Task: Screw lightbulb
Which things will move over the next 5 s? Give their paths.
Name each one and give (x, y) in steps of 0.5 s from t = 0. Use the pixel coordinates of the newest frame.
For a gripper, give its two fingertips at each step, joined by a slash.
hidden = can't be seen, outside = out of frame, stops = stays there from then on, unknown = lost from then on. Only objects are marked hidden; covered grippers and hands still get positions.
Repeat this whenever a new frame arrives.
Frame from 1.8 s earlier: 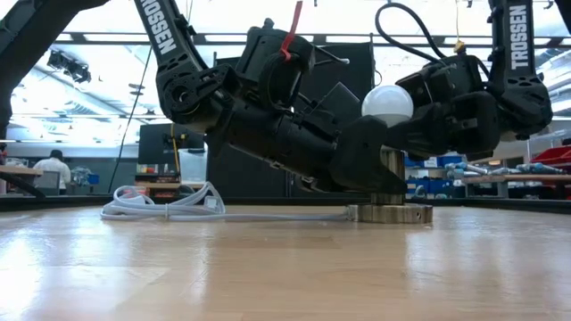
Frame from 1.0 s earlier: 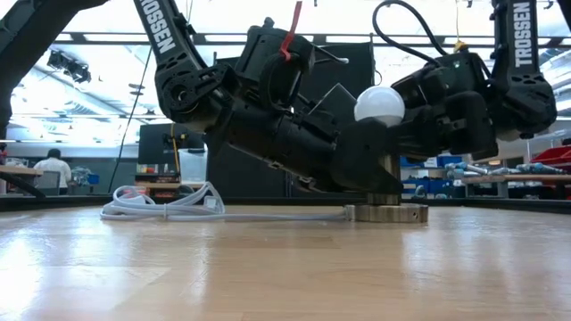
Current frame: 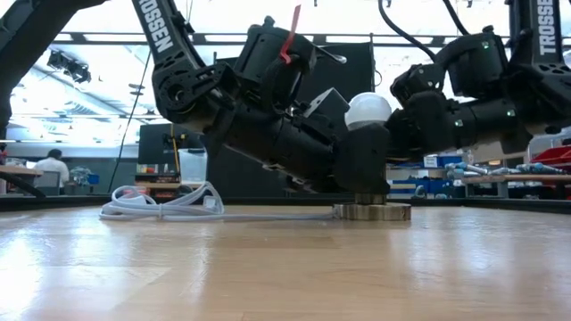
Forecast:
robot's right gripper: (343, 149)/(341, 152) (337, 150)/(341, 153) (339, 145)/(339, 151) (370, 139)/(361, 148) (379, 145)/(368, 155) (414, 144)/(400, 154) (378, 146)/(366, 153) (411, 155)/(401, 160) (393, 152)/(372, 162) (396, 140)/(368, 154) (443, 130)/(406, 151)

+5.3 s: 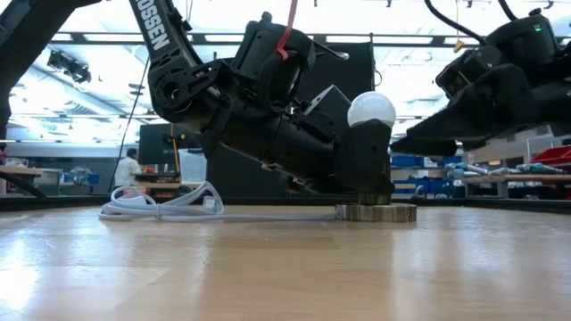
white light bulb: (371, 119) (372, 119) (375, 118) (371, 120) (378, 117) (371, 120) (372, 120) (375, 118) (377, 118) (385, 115) (393, 111)
brass lamp socket base: (376, 192) (376, 192) (379, 192) (376, 192) (382, 191) (375, 192) (375, 192) (379, 192) (381, 192) (389, 192) (398, 192)
robot's left gripper: (368, 196)/(388, 195) (370, 193)/(390, 193) (371, 196)/(391, 195) (366, 196)/(386, 195) (374, 197)/(394, 196) (366, 197)/(386, 197) (370, 197)/(389, 196) (370, 199)/(390, 198) (372, 199)/(392, 199) (379, 196)/(398, 196) (394, 197)/(412, 195)
robot's right gripper: (408, 134)/(391, 148) (393, 145)/(375, 153) (399, 138)/(377, 151) (418, 145)/(400, 157) (390, 139)/(371, 149) (456, 97)/(414, 123) (386, 132)/(372, 143) (407, 130)/(385, 145) (405, 132)/(388, 145) (387, 133)/(363, 142) (399, 129)/(358, 142)

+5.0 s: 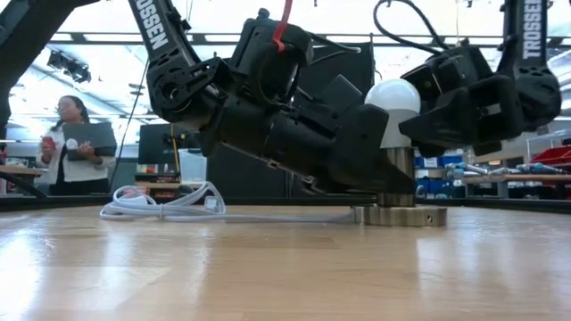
white light bulb: (393, 111) (386, 113) (379, 115) (371, 117) (360, 121) (367, 119) (381, 114) (390, 111) (388, 112) (374, 118) (377, 117)
brass lamp socket base: (398, 192) (391, 192) (385, 192) (377, 192) (364, 193) (370, 193) (386, 192) (395, 192) (393, 192) (376, 192) (379, 192)
robot's left gripper: (394, 197)/(412, 195) (403, 197)/(420, 195) (391, 197)/(410, 195) (368, 196)/(388, 195) (357, 193)/(378, 194) (363, 194)/(384, 194) (385, 199)/(405, 198) (390, 201)/(409, 199) (386, 200)/(406, 198) (366, 195)/(387, 193) (361, 191)/(383, 189)
robot's right gripper: (399, 129)/(358, 142) (408, 115)/(367, 127) (394, 133)/(369, 142) (360, 146)/(351, 151) (336, 152)/(343, 154) (349, 145)/(349, 152) (368, 126)/(347, 136) (369, 118)/(347, 124) (367, 120)/(347, 128) (348, 131)/(345, 138) (330, 139)/(334, 146)

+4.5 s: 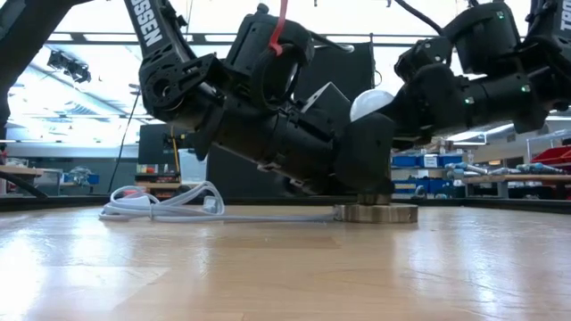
white light bulb: (374, 118) (377, 117) (379, 116) (382, 115) (379, 116) (379, 116) (379, 115) (382, 114) (396, 107) (396, 107) (380, 111)
brass lamp socket base: (376, 192) (379, 192) (382, 192) (385, 192) (383, 192) (382, 192) (382, 192) (385, 192) (401, 192) (401, 192) (387, 192)
robot's left gripper: (366, 195)/(387, 193) (361, 191)/(383, 189) (377, 195)/(398, 192) (376, 198)/(397, 195) (371, 198)/(393, 196) (375, 198)/(397, 195) (370, 195)/(392, 193) (381, 194)/(403, 191) (398, 194)/(418, 190) (397, 194)/(417, 190) (384, 196)/(406, 191)
robot's right gripper: (348, 131)/(345, 138) (330, 139)/(334, 146) (368, 130)/(346, 146) (410, 133)/(378, 144) (422, 124)/(393, 137) (398, 137)/(373, 149) (431, 118)/(405, 136) (411, 127)/(386, 138) (402, 130)/(363, 141) (395, 131)/(364, 139) (382, 135)/(363, 143)

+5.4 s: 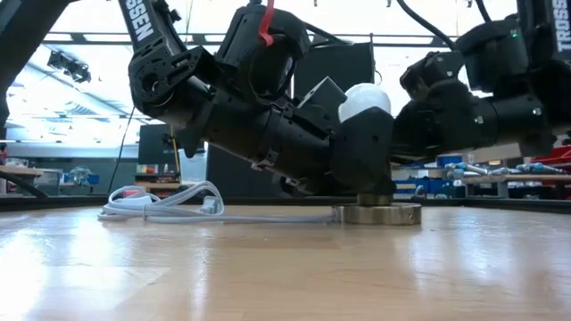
white light bulb: (368, 115) (369, 116) (371, 117) (386, 111) (393, 107) (389, 107) (383, 108) (371, 114) (373, 115) (383, 110) (393, 106)
brass lamp socket base: (376, 192) (375, 192) (375, 192) (391, 192) (399, 192) (396, 191) (392, 191) (376, 192) (376, 192) (388, 192) (398, 192)
robot's left gripper: (368, 193)/(390, 191) (364, 194)/(385, 192) (367, 195)/(389, 193) (385, 198)/(406, 197) (394, 201)/(414, 199) (394, 201)/(414, 199) (385, 200)/(406, 198) (366, 195)/(388, 195) (369, 195)/(391, 195) (381, 200)/(402, 200) (390, 203)/(411, 202)
robot's right gripper: (350, 153)/(345, 156) (338, 151)/(345, 152) (347, 144)/(346, 152) (395, 143)/(365, 152) (390, 107)/(347, 121) (381, 121)/(354, 130) (364, 131)/(346, 139) (340, 150)/(345, 153) (338, 146)/(340, 151) (392, 132)/(360, 143) (394, 102)/(349, 119)

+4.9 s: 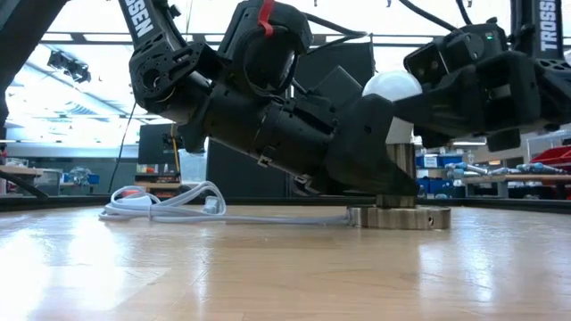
white light bulb: (393, 106) (393, 105) (386, 108) (374, 114) (364, 115) (376, 112) (391, 105) (392, 103) (378, 107) (367, 110) (370, 110)
brass lamp socket base: (398, 192) (399, 192) (390, 192) (377, 192) (371, 192) (380, 192) (397, 192) (399, 191) (390, 189) (383, 188) (379, 190)
robot's left gripper: (390, 203)/(410, 202) (390, 203)/(411, 202) (385, 202)/(406, 201) (368, 197)/(390, 197) (364, 198)/(386, 198) (370, 199)/(392, 199) (394, 205)/(415, 204) (395, 205)/(415, 204) (388, 203)/(410, 201) (375, 194)/(398, 191) (372, 198)/(397, 196)
robot's right gripper: (395, 108)/(351, 124) (382, 111)/(349, 122) (365, 124)/(344, 134) (345, 136)/(346, 143) (331, 145)/(340, 147) (360, 132)/(352, 144) (391, 119)/(356, 129) (387, 131)/(365, 137) (369, 132)/(359, 141) (347, 137)/(353, 144) (347, 141)/(350, 150)

